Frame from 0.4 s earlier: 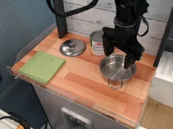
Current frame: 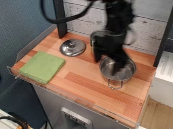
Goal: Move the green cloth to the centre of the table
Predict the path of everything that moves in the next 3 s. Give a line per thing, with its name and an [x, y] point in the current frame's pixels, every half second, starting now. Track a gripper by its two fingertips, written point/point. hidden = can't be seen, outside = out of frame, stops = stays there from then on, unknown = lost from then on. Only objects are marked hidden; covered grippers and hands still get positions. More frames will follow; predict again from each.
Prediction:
green cloth: [42, 67] [42, 67] [42, 67] [42, 67] [42, 67] [61, 69] [84, 75]
steel pot: [118, 69] [118, 69] [118, 69] [118, 69] [118, 69] [119, 70] [129, 73]
black robot gripper: [97, 62]/[113, 75] [71, 63]/[86, 74] [46, 63]/[59, 72] [35, 64]/[48, 72] [34, 65]/[47, 71] [53, 66]/[66, 73] [77, 70]/[91, 79]

